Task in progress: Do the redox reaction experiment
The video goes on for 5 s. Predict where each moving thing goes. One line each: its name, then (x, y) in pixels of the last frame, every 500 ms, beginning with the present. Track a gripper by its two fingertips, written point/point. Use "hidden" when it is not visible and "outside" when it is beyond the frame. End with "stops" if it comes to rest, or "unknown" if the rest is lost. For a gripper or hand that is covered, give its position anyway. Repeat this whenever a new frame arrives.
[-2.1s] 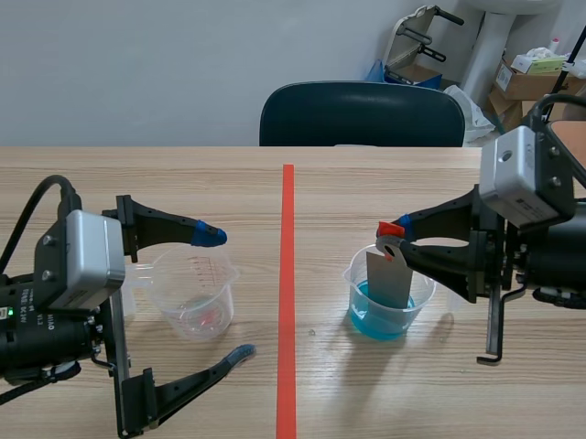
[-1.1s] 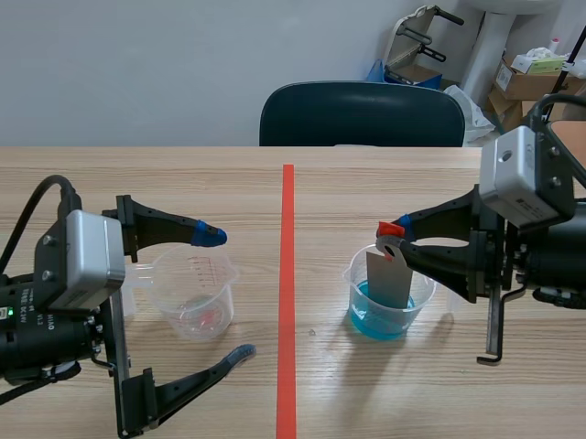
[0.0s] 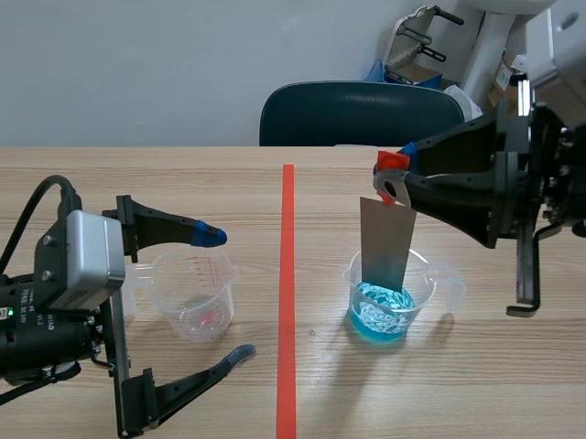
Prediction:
metal plate with red clip: (387, 231) (397, 181) (402, 151) (404, 151) stops
robot's left gripper: (219, 243)/(248, 338) (219, 243)/(248, 338) (219, 243)/(248, 338) (219, 243)/(248, 338) (219, 243)/(248, 338) (219, 243)/(248, 338) (219, 243)/(248, 338) (219, 243)/(248, 338) (219, 243)/(248, 338) (219, 243)/(248, 338) (232, 287)/(232, 287)
robot's right gripper: (386, 173)/(387, 170) (399, 99)/(399, 97) (401, 56)/(401, 53) stops

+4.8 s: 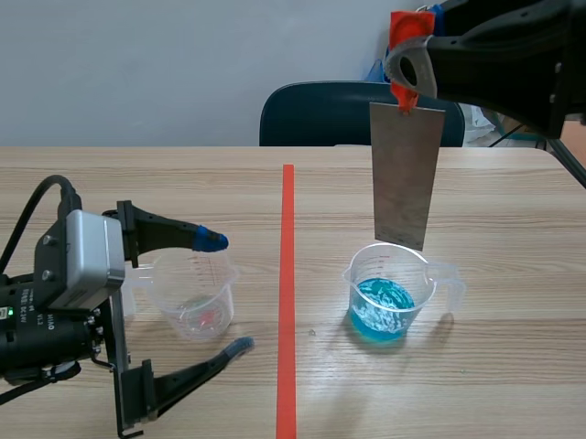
robot's left gripper: (221, 250)/(245, 329) (236, 281)/(236, 281) (311, 283)/(311, 283) (362, 289)/(362, 289) (378, 281)/(378, 281) (369, 273)/(369, 273) (371, 272)/(371, 272) (362, 275)/(364, 277) (293, 252)/(344, 334) (181, 223)/(220, 314) (79, 188)/(108, 281)

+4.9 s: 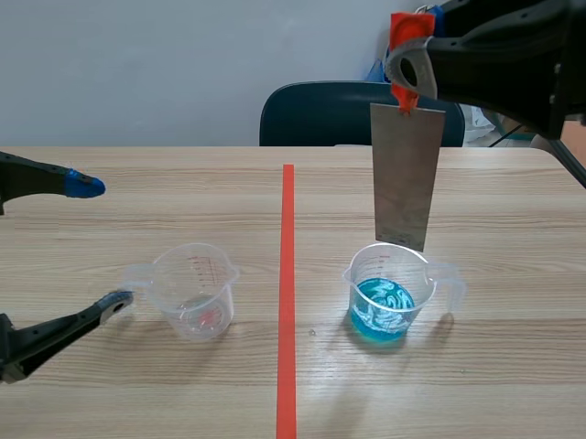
metal plate with red clip: (407, 154) (407, 154) (407, 154) (407, 154) (407, 154) (407, 154) (407, 154) (407, 154) (407, 154) (386, 147) (336, 131)
robot's left gripper: (95, 192)/(124, 285) (5, 168)/(41, 264) outside outside outside outside outside outside outside outside outside
robot's right gripper: (403, 59)/(403, 56) (403, 59)/(403, 56) (403, 59)/(403, 56) (403, 59)/(403, 56) (403, 59)/(403, 56) (403, 59)/(403, 56) (403, 58)/(403, 56) (403, 59)/(403, 56) (403, 59)/(403, 56) (403, 58)/(403, 56) (349, 44)/(350, 41)

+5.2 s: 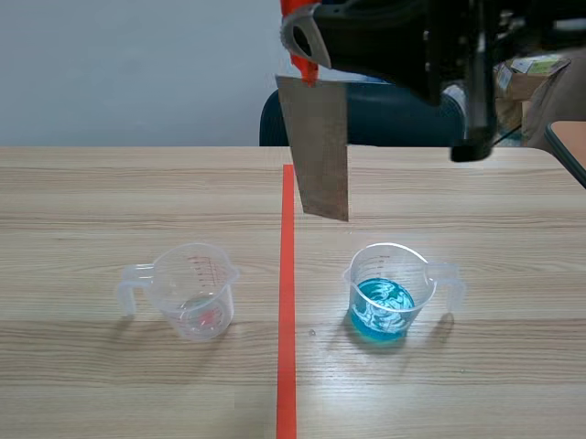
metal plate with red clip: (316, 124) (247, 135) (178, 146) (109, 157) (109, 158) (112, 160) (112, 160) (112, 160) (112, 161) (126, 163) (154, 174)
robot's right gripper: (300, 28)/(301, 26) (158, 36)/(159, 35) (48, 61)/(49, 59) (42, 64)/(43, 62) (42, 65)/(43, 63) (45, 69)/(46, 67) (45, 69)/(46, 67) (45, 69)/(46, 67) (45, 69)/(46, 67) (49, 71)/(50, 69) (110, 96)/(111, 94)

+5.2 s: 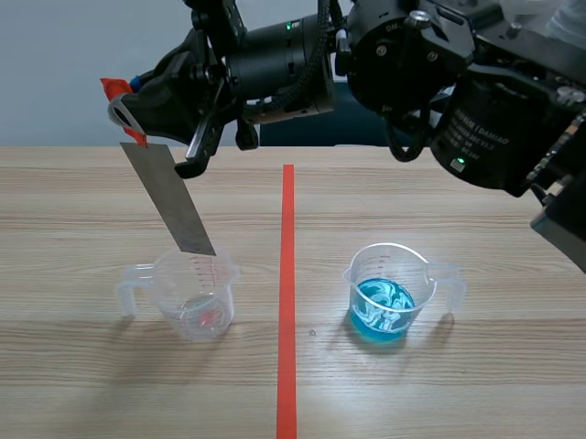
metal plate with red clip: (163, 183) (169, 219) (172, 258) (170, 274) (168, 284) (167, 292) (167, 292) (166, 290) stops
robot's right gripper: (120, 105)/(121, 103) (128, 160)/(129, 159) (141, 222)/(142, 220) (142, 224)/(143, 222) (128, 270)/(155, 184) (128, 270)/(155, 184) (128, 270)/(155, 184) (124, 266)/(152, 179) (114, 252)/(146, 165) stops

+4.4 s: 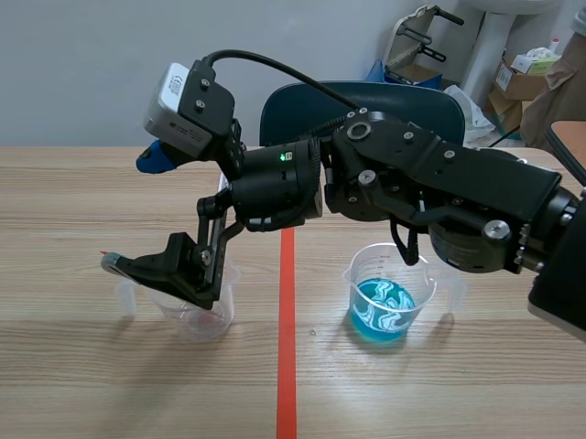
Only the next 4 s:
metal plate with red clip: (165, 285) (165, 285) (165, 285) (164, 292) (162, 302) stops
robot's left gripper: outside outside outside outside outside outside/(8, 251) outside/(58, 242) (10, 135)/(101, 205) unknown
robot's right gripper: (112, 251)/(145, 164) (112, 251)/(145, 164) (112, 251)/(145, 164) (110, 231)/(150, 148) (206, 235)/(254, 138) (339, 220)/(397, 136) (443, 208)/(519, 141) (455, 201)/(540, 130) unknown

